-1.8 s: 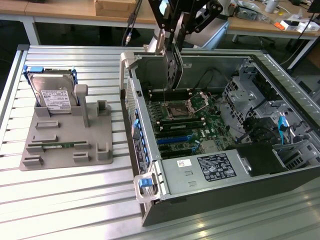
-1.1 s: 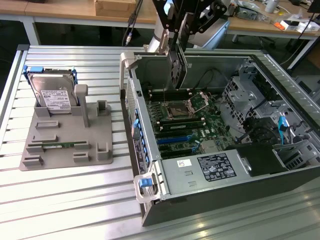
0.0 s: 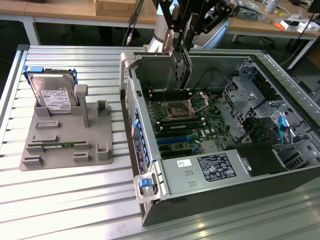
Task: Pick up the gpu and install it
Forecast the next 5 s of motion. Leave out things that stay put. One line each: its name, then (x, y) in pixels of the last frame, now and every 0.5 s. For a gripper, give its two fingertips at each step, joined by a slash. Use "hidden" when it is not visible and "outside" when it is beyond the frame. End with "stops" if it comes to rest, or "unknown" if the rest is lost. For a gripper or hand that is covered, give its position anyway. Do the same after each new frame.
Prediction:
graphics card with black fan: (178, 56) (180, 56) (182, 56) (184, 56) (186, 57) (187, 57) (189, 57) (190, 57) (194, 57) (197, 58) (201, 58)
gripper: (184, 49)/(177, 49) (186, 50)/(178, 49) (188, 50)/(181, 49) (189, 50)/(182, 50) (191, 50)/(184, 50) (193, 51)/(185, 50) (196, 51)/(189, 50) (197, 51)/(190, 51) (198, 52)/(191, 51) (200, 52)/(194, 52) (208, 54)/(202, 53)

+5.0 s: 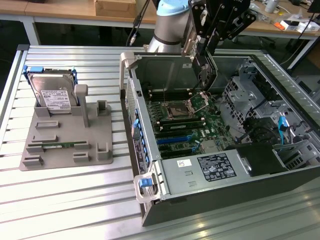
graphics card with black fan: (201, 58) (205, 59) (210, 59) (214, 60) (218, 60) (220, 60) (222, 60) stops
gripper: (208, 54)/(202, 53) (214, 54)/(207, 53) (218, 54)/(212, 54) (222, 55)/(216, 54) (226, 55)/(220, 54) (230, 55)/(224, 55) stops

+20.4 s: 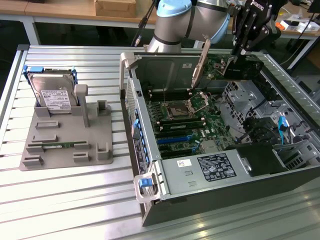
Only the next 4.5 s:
graphics card with black fan: (230, 67) (227, 63) (225, 62) (224, 63) (223, 64) (223, 65) (222, 66) (222, 67) stops
gripper: (234, 58)/(238, 62) (231, 54)/(234, 59) (230, 54)/(233, 58) (229, 55)/(232, 60) (229, 57)/(231, 61) (228, 58)/(230, 62) (227, 59)/(230, 63) (227, 60)/(229, 64) stops

